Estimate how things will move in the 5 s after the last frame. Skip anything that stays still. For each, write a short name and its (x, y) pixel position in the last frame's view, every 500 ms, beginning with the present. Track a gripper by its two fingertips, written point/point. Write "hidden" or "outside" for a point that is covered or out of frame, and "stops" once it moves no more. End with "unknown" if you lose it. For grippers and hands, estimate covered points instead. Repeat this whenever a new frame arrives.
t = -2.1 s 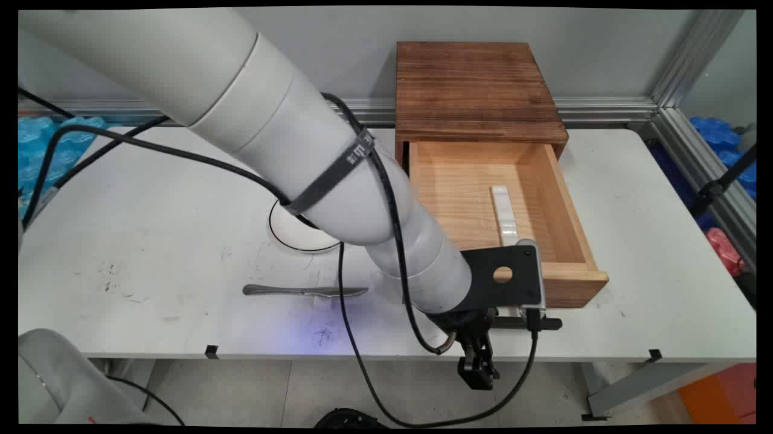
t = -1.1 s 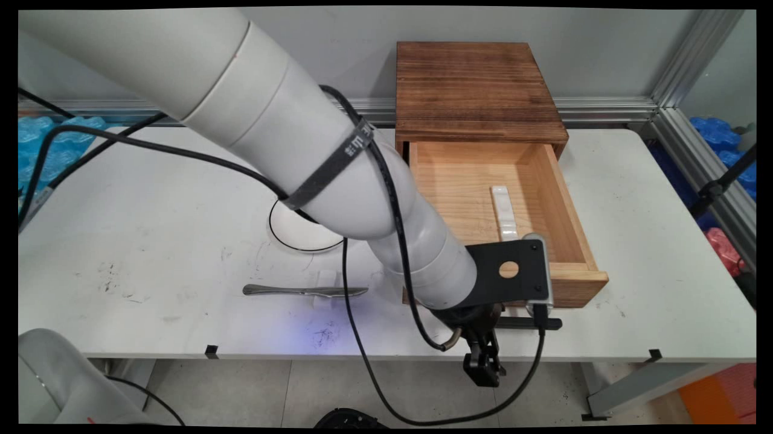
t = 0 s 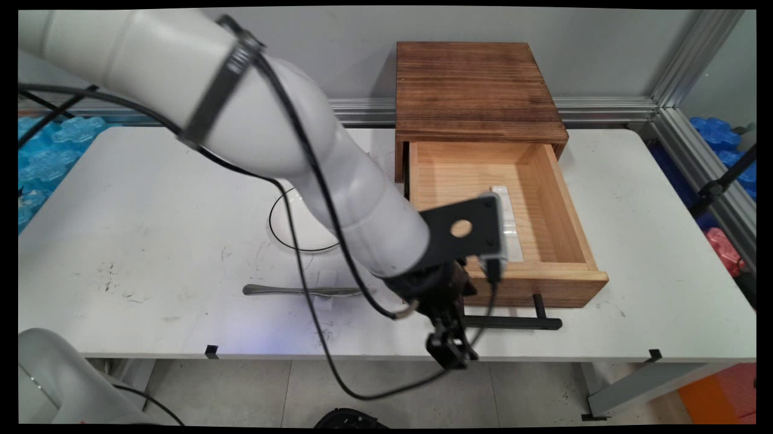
black robot gripper: (475, 358)/(473, 291) (421, 322)/(424, 263) (357, 301)/(367, 246) (295, 295)/(312, 243) (250, 291)/(270, 241) (249, 289)/(268, 241) (269, 296)/(285, 249) (284, 307)/(298, 258) (291, 312)/(306, 264) stops

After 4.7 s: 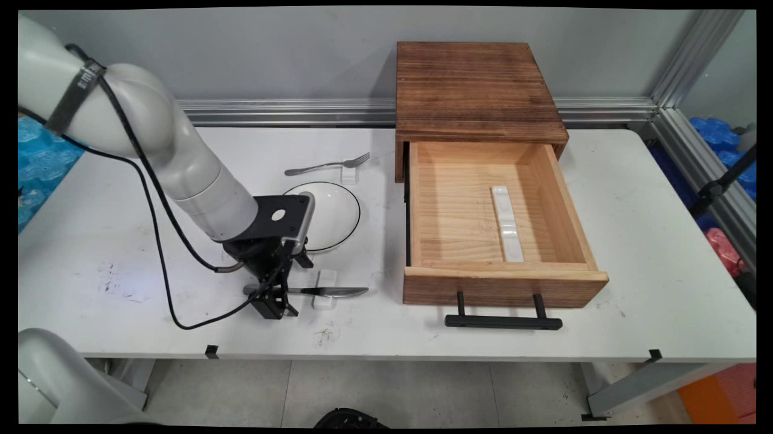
silver table knife: (306, 291) (306, 291) (306, 291) (306, 291) (305, 295) (305, 295) (305, 294) (305, 283) (303, 269) (302, 254) (314, 241)
black robot gripper: (296, 313)/(310, 265) (296, 315)/(310, 266) (295, 316)/(310, 267) (297, 313)/(308, 275) (301, 302)/(305, 291) (302, 299)/(305, 292) (303, 298)/(305, 291) (302, 287)/(305, 280) (301, 272)/(303, 265) (300, 258)/(302, 251) (312, 244)/(315, 237)

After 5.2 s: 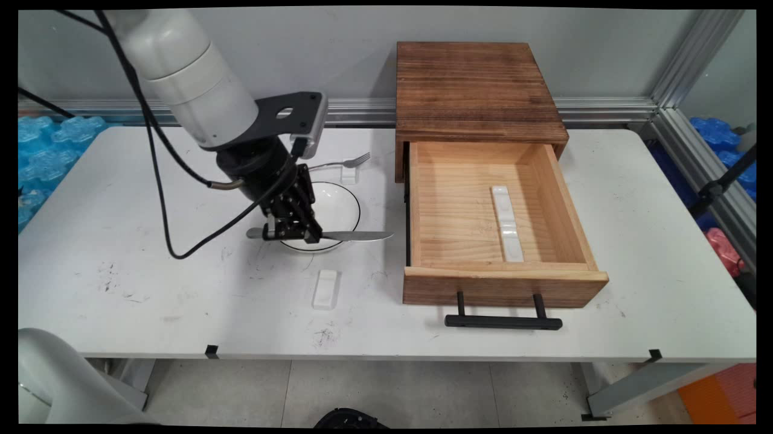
silver table knife: (320, 235) (350, 225) (389, 210) (431, 195) (466, 190) (492, 199) (503, 206) (504, 213) (507, 220) (507, 226) (506, 229)
black robot gripper: (318, 239)/(320, 231) (347, 229)/(350, 221) (385, 213)/(386, 206) (426, 200)/(427, 193) (463, 195)/(463, 188) (488, 204)/(488, 197) (498, 212)/(497, 205) (500, 219)/(499, 212) (504, 226)/(502, 219) (503, 233)/(502, 225) (502, 237)/(501, 229)

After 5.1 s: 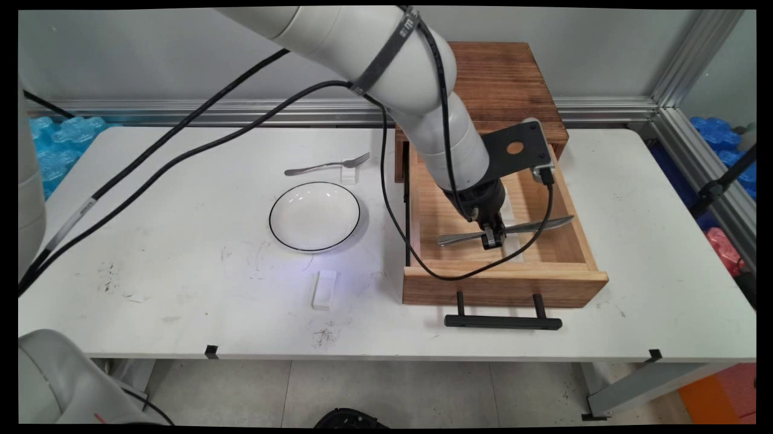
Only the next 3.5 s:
silver table knife: (506, 230) (504, 233) (502, 235) (501, 237) (502, 239) (502, 241) stops

